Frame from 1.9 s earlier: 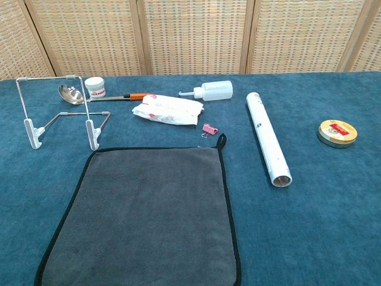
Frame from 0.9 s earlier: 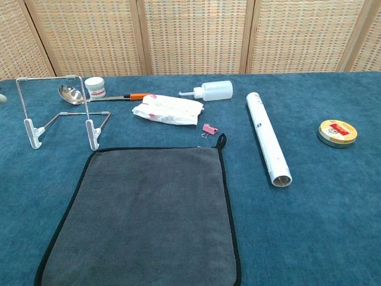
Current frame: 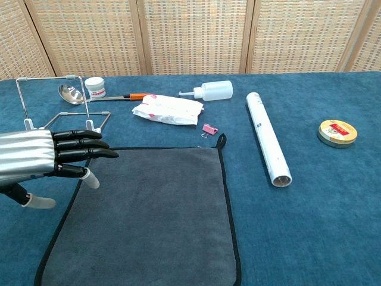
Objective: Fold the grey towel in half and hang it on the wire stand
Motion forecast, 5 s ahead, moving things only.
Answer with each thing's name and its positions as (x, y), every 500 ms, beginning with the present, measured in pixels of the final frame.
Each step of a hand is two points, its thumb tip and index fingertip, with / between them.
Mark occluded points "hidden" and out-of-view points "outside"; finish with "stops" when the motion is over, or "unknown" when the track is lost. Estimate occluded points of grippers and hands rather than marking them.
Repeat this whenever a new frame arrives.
grey and blue towel: (146, 217) (146, 217) (146, 217) (146, 217) (148, 217) (158, 217) (170, 217) (182, 217) (188, 217) stops
five-fingered robot hand: (54, 204)/(96, 186) (64, 207)/(101, 194) (71, 207)/(101, 200) (73, 204)/(89, 202) (81, 194)/(90, 196) (108, 189)/(116, 191) (149, 185)/(156, 187) (187, 186)/(193, 188) (203, 185)/(219, 183) (204, 181)/(267, 157) (170, 166)/(231, 146)

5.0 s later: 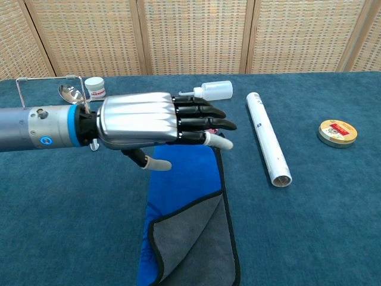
five-fingered robot hand: (170, 166)/(231, 146) (133, 205)/(187, 194) (145, 222)/(193, 215) (157, 232)/(195, 233) (167, 231)/(181, 235) (193, 243)/(202, 249) (208, 250)/(294, 258) (188, 178)/(247, 161) (153, 139)/(180, 116) (149, 141)/(170, 122) (159, 151)/(174, 135)

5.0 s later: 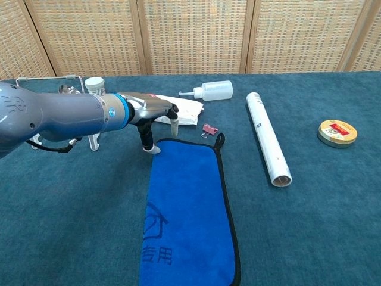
grey and blue towel: (188, 217) (188, 218) (188, 219) (188, 219) (188, 217) (185, 207) (169, 145) (142, 73) (100, 37) (59, 41) (46, 49)
five-fingered robot hand: (159, 151)/(174, 135) (163, 155)/(177, 142) (163, 158)/(174, 144) (163, 160)/(171, 146) (164, 154)/(171, 142) (161, 135)/(168, 124) (147, 78)/(153, 67) outside outside outside outside

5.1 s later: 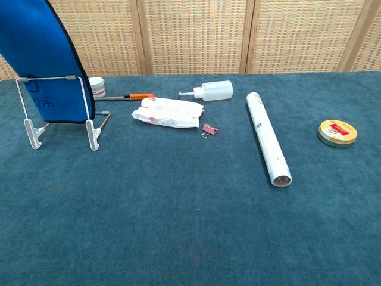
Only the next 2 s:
grey and blue towel: (45, 50) (45, 68) (48, 88) (53, 106) (57, 110)

